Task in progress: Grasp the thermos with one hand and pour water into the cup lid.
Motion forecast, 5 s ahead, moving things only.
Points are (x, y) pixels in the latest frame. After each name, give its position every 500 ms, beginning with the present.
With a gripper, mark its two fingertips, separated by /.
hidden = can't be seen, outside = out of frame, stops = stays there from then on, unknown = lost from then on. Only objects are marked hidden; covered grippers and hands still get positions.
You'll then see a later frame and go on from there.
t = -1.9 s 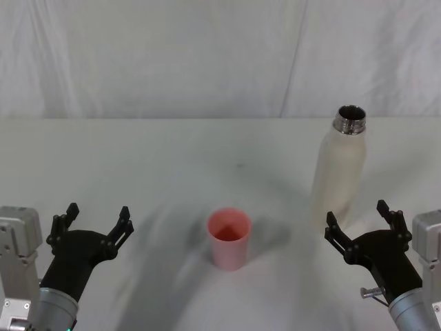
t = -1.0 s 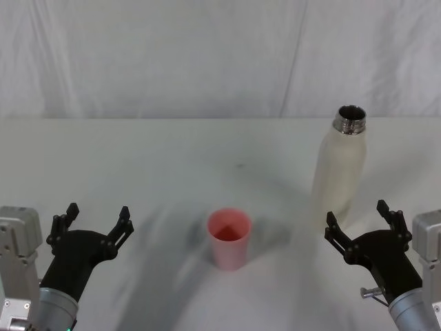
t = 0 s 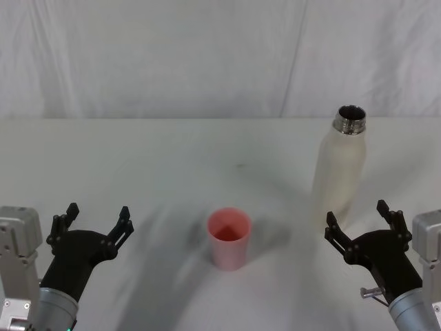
robot's right gripper: (330, 210)/(378, 201) (330, 210)/(378, 201) (330, 210)/(377, 201) (334, 209)/(379, 203) (334, 201)/(377, 193) (329, 191)/(371, 184) (323, 187)/(363, 180) (317, 184)/(357, 177) (313, 183)/(352, 176) stops

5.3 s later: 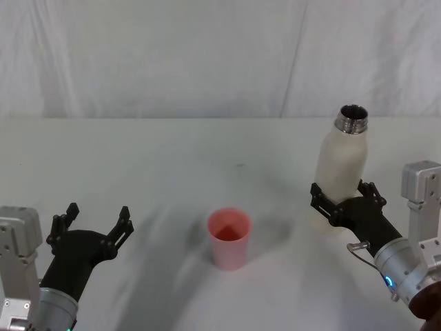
cream thermos bottle: (340, 172) (340, 165) (340, 160) (334, 165) (325, 173) (319, 179) stops
robot's right gripper: (314, 182)/(351, 176) (315, 177)/(353, 168) (318, 175)/(358, 157) (318, 182)/(353, 152) (319, 186)/(347, 154) (314, 187)/(337, 155) (317, 193)/(335, 160) (320, 189)/(335, 156) (319, 186)/(335, 152) (315, 191)/(333, 156) (317, 191)/(334, 156)

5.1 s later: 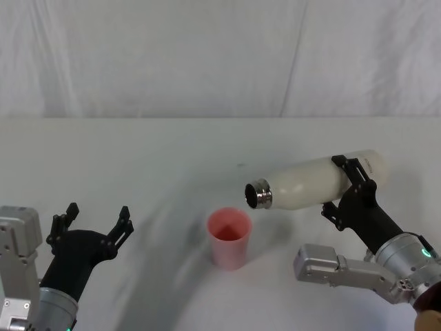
cream thermos bottle: (318, 181) (317, 180) (314, 179) (313, 179) stops
robot's right gripper: (318, 190)/(335, 156) (317, 190)/(333, 155) (314, 189)/(330, 155) (311, 189)/(326, 154) (311, 188)/(326, 154) (312, 189)/(326, 155) (312, 188)/(326, 154) (312, 189)/(326, 155) (311, 189)/(325, 155) (310, 189)/(324, 155) (306, 191)/(321, 156)

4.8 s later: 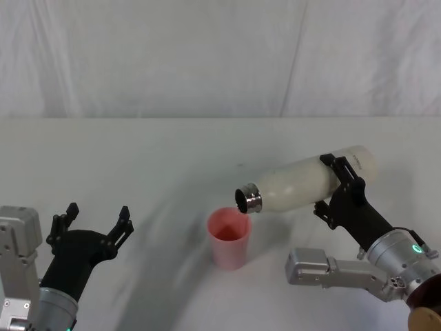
cream thermos bottle: (308, 180) (313, 177) (318, 173) (326, 169) (342, 165) (353, 164) (357, 168) (357, 170) (356, 171) stops
robot's right gripper: (308, 190)/(322, 155) (302, 194)/(318, 158) (299, 194)/(323, 158) (309, 182)/(345, 152) (317, 181)/(357, 160) (333, 176)/(372, 165) (332, 180)/(370, 172) (330, 183)/(368, 176) (332, 182)/(370, 175) (331, 183)/(369, 177) (330, 184)/(367, 177)

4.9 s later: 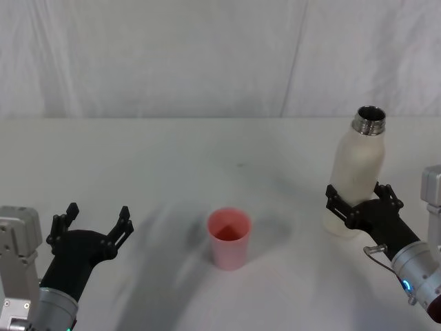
robot's right gripper: (330, 184)/(367, 177) (330, 184)/(367, 177) (329, 184)/(368, 177) (329, 184)/(368, 177) (329, 184)/(368, 177) (329, 185)/(368, 178) (330, 194)/(369, 186) (330, 205)/(369, 197) (341, 207)/(381, 199) (354, 210)/(395, 203) (355, 209)/(398, 199)

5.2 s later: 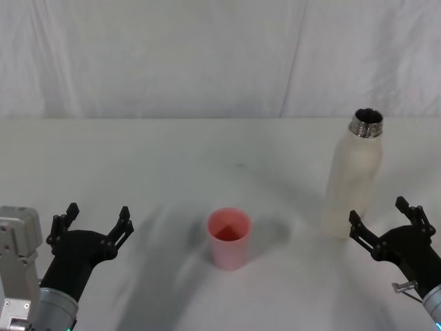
robot's right gripper: (352, 209)/(396, 198) (346, 214)/(391, 199) (341, 218)/(385, 204) (334, 219)/(377, 205) stops

